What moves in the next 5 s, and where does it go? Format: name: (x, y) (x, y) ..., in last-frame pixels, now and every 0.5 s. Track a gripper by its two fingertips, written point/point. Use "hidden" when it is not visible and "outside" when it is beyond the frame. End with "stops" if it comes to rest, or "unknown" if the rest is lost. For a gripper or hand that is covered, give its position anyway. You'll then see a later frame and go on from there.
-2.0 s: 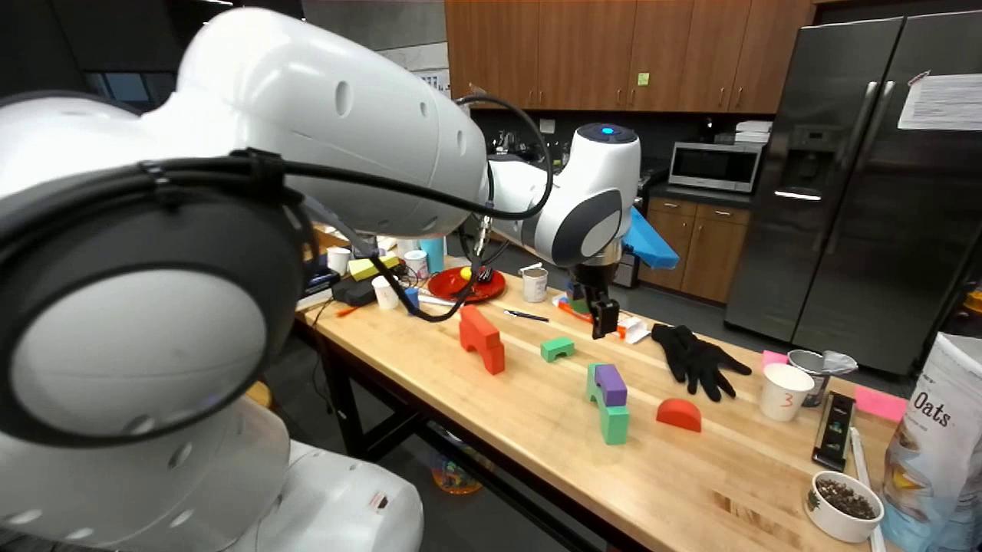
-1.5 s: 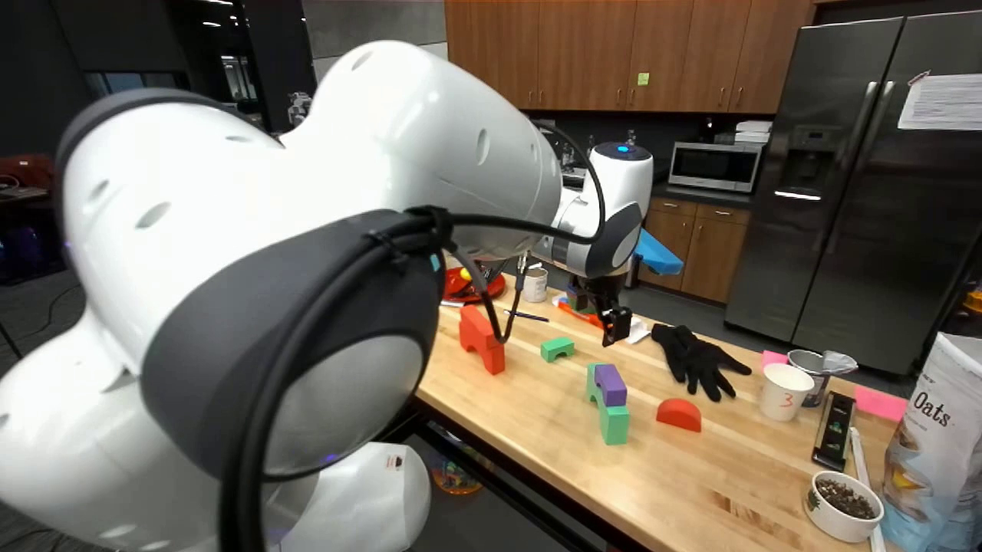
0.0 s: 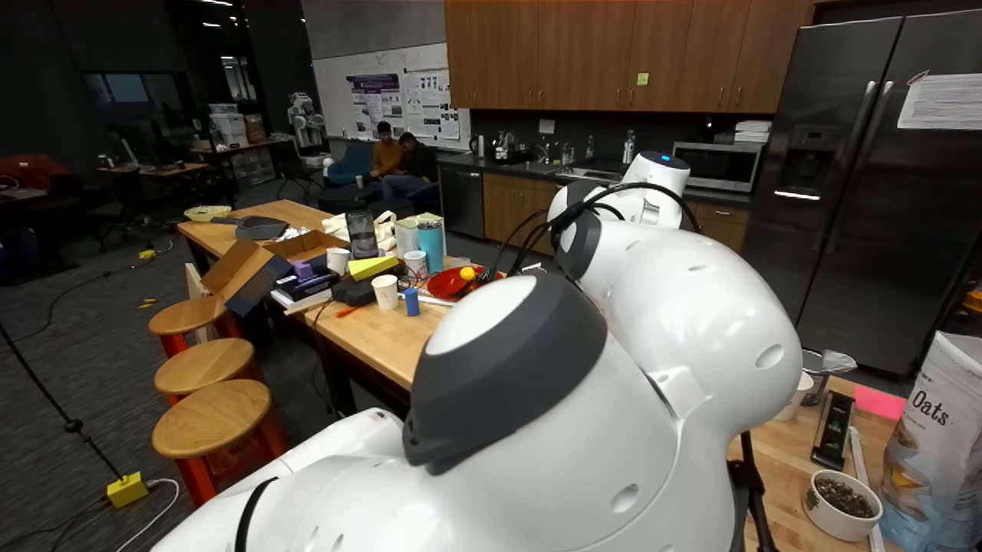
gripper: (573, 307)/(606, 334) (571, 310)/(604, 337) (563, 310)/(601, 327) (554, 313)/(592, 329) (553, 315)/(592, 332) (532, 307)/(569, 326) (512, 299)/(549, 318) (498, 300)/(540, 308) (457, 303)/(501, 300) (458, 304)/(503, 300) (459, 320)/(505, 312)

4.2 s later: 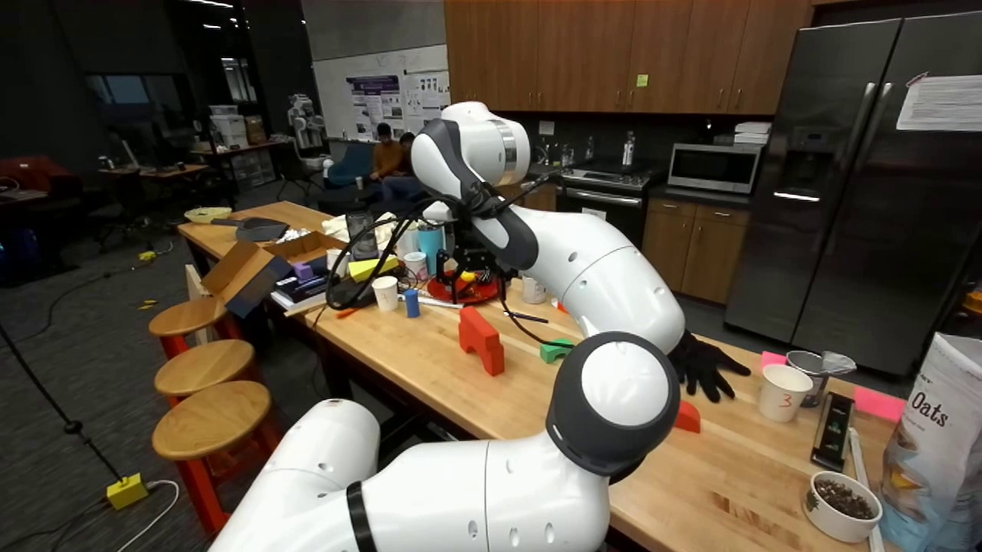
gripper: (457, 303)/(502, 300) (459, 306)/(503, 302) (460, 335)/(507, 323) (449, 357)/(494, 336) (439, 358)/(476, 333) (440, 359)/(477, 335) (440, 359)/(477, 335) (427, 355)/(463, 329) (395, 333)/(429, 307) (457, 288)/(494, 272) (433, 285)/(469, 275)

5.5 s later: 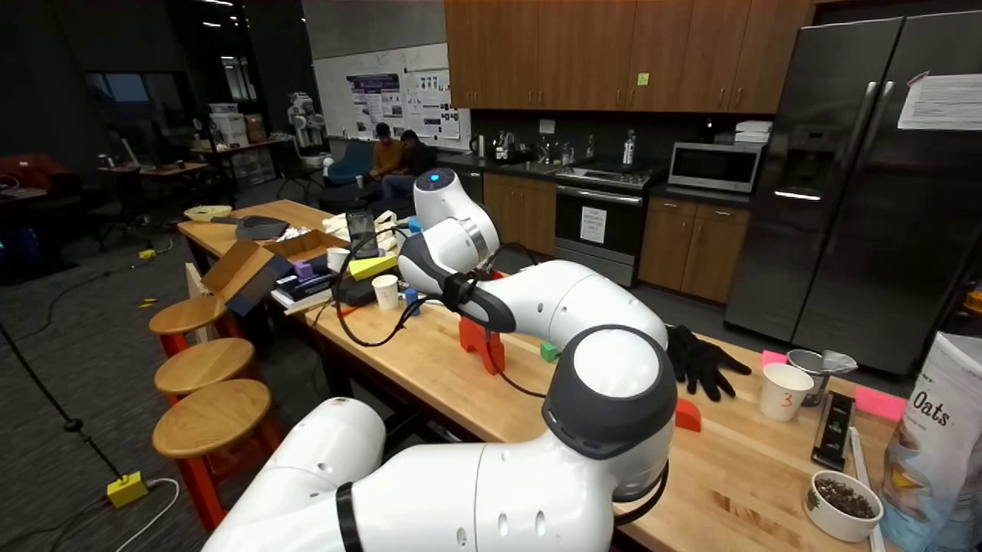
gripper: (438, 295)/(473, 291) (436, 306)/(472, 305) (442, 312)/(477, 306) (437, 316)/(472, 308) (432, 333)/(466, 321) (440, 339)/(473, 322) (453, 335)/(485, 316) (435, 341)/(467, 323) (439, 340)/(471, 323) (444, 351)/(477, 331) (465, 349)/(496, 325)

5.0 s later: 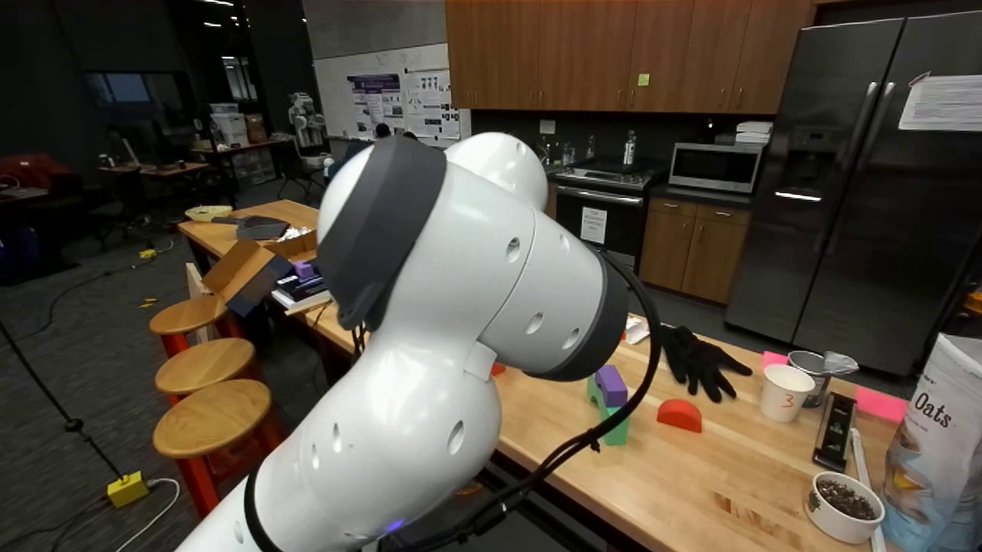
gripper: (465, 349)/(496, 325) (474, 345)/(509, 326) (468, 338)/(501, 317) (450, 327)/(484, 308) (444, 337)/(479, 318) (445, 345)/(480, 326) (463, 344)/(495, 322) (463, 321)/(496, 298) (427, 312)/(460, 290) (428, 320)/(462, 300) (427, 321)/(460, 301)

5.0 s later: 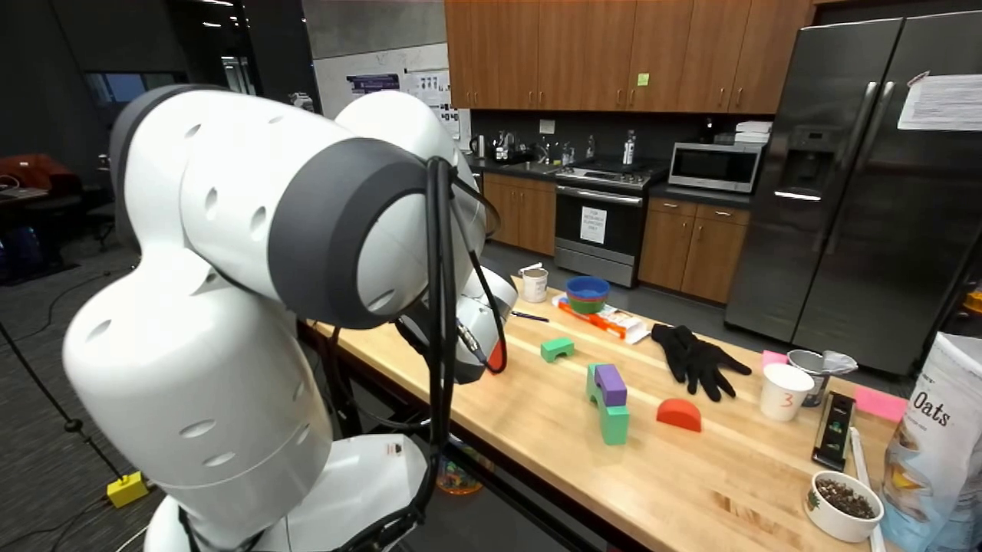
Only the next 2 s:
gripper: (427, 321)/(460, 301) (415, 337)/(446, 313) (409, 345)/(438, 318) (405, 340)/(433, 312) (397, 324)/(424, 295)

